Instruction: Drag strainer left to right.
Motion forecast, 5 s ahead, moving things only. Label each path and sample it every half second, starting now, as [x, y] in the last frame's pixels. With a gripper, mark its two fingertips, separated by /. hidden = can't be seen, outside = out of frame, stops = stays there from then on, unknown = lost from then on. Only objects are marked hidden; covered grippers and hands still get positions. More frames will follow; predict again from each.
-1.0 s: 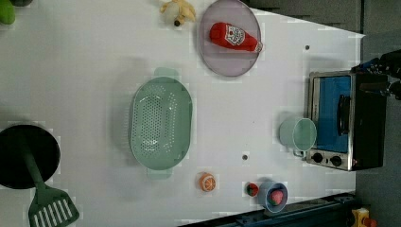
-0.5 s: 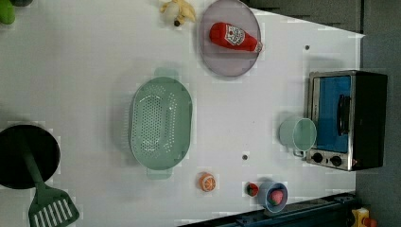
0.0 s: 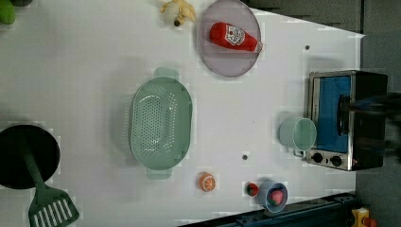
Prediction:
green oval strainer: [160, 123] [160, 123] [161, 123] [165, 125] [180, 126] [190, 123] [205, 123] [232, 120] [253, 121] [261, 121] [266, 121]
black robot gripper: [344, 107]/[355, 144] [204, 131]/[222, 164] [166, 125]/[178, 159] [168, 121]/[175, 151] [179, 110]/[182, 139] [191, 106]/[193, 134] [210, 109]/[212, 137] [236, 107]/[236, 133] [254, 109]/[254, 134] [260, 109]/[262, 134] [266, 108]/[271, 133]

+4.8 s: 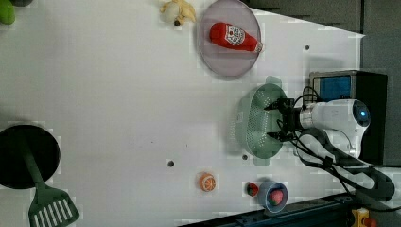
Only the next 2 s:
black robot gripper: [264, 109]/[266, 134] [270, 107]/[278, 132] [314, 101]/[327, 129] [362, 103]/[378, 133] [383, 108]/[399, 139]

